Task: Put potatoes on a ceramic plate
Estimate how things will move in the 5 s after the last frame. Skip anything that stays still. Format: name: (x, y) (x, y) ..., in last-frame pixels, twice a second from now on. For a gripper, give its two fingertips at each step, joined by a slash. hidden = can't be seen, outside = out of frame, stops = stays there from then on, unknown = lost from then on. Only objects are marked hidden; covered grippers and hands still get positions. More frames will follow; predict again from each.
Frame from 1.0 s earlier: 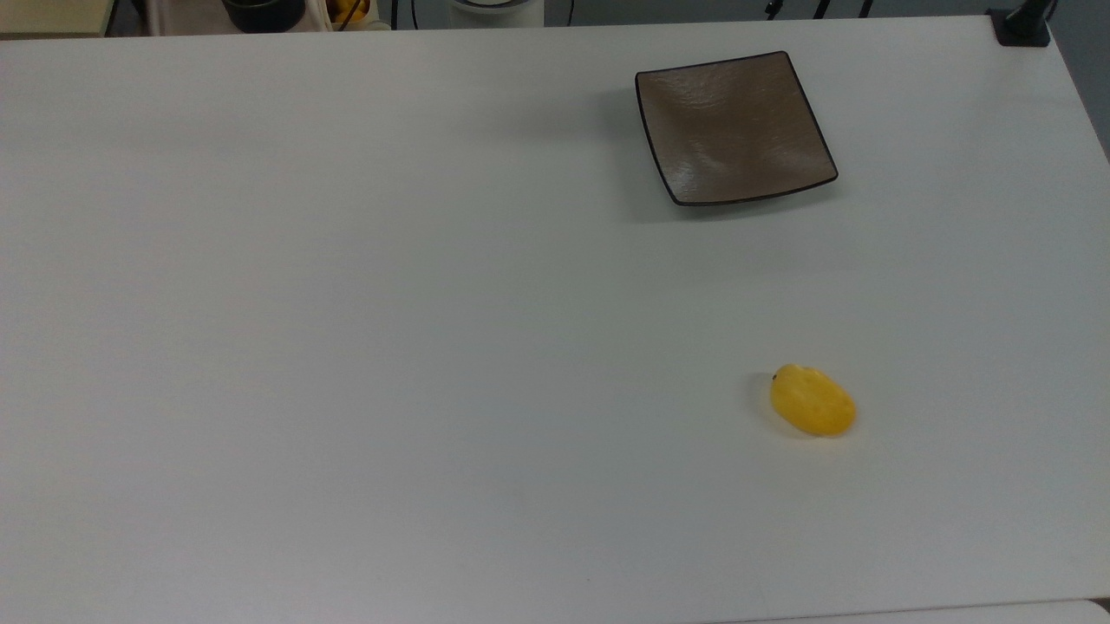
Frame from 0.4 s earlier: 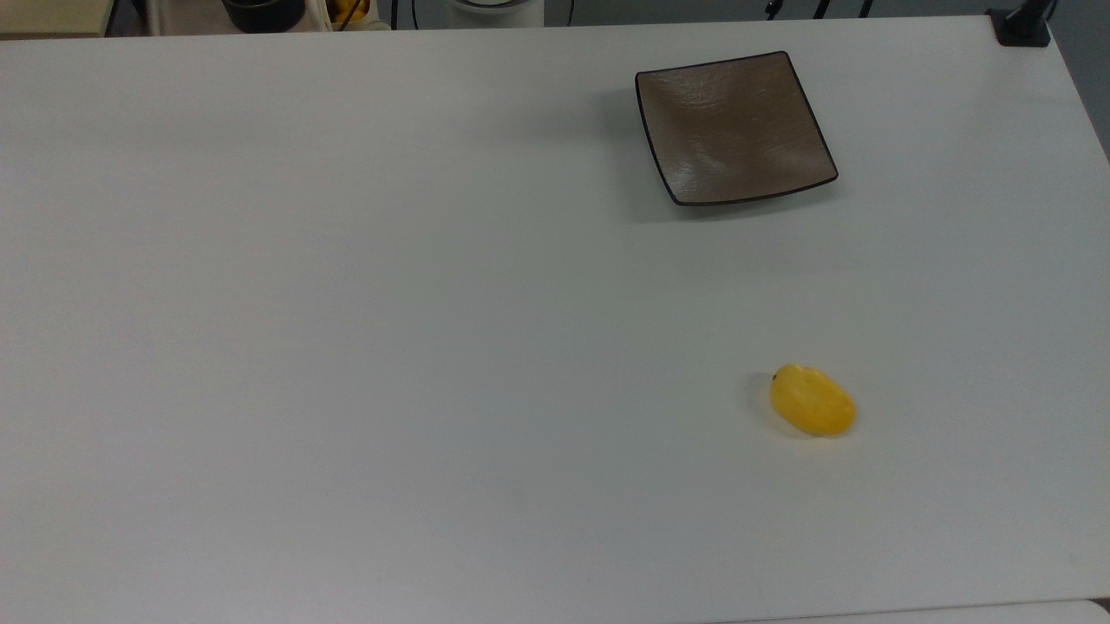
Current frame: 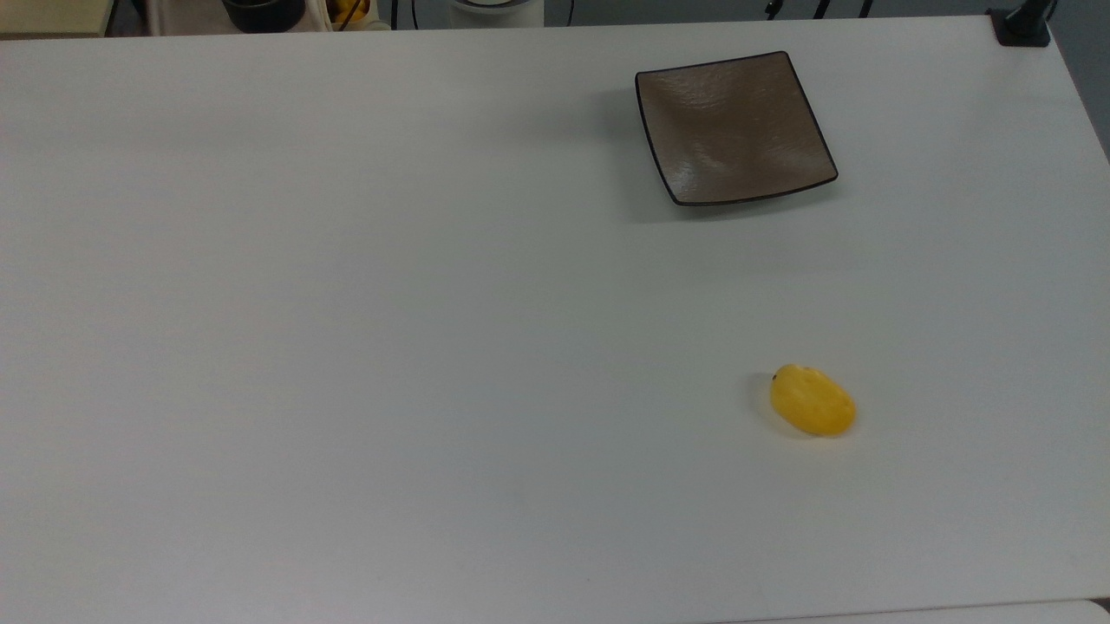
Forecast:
yellow potato: (813, 400) (813, 400) (813, 400) (813, 400) (813, 400) (813, 400) (813, 400) (813, 400) (818, 400) (820, 402) (841, 379)
gripper: outside (489, 32)/(590, 21) (588, 158)/(679, 131) (671, 251)/(751, 212) (759, 334)/(829, 291) (774, 379)/(834, 336) (772, 409)/(828, 368) (776, 425)/(831, 384) (789, 422)/(827, 394) (790, 422)/(825, 396) (808, 402)/(848, 377)

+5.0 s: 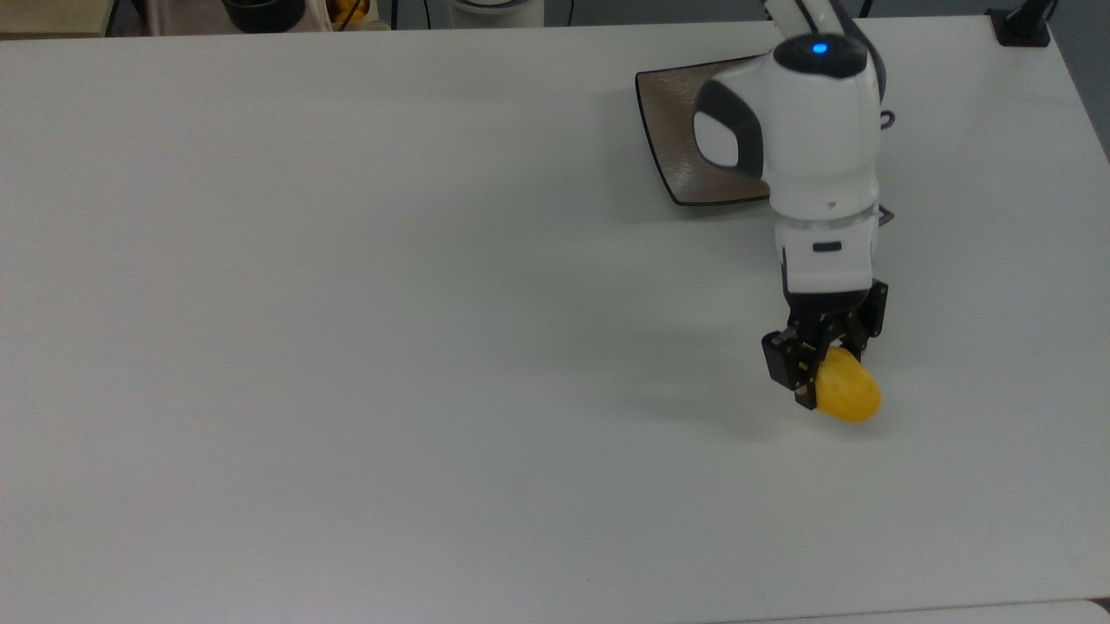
yellow potato: (843, 383) (787, 238) (693, 39) (684, 4) (721, 39) (733, 97) (730, 120) (733, 127) stops
gripper: (808, 404)/(847, 378) (754, 270)/(803, 249) (647, 39)/(704, 25) (650, 1)/outside (694, 44)/(742, 37) (710, 106)/(755, 105) (712, 126)/(757, 125) (705, 120)/(774, 120) (657, 67)/(738, 83) (520, 9)/(611, 36) (438, 10)/(535, 19)

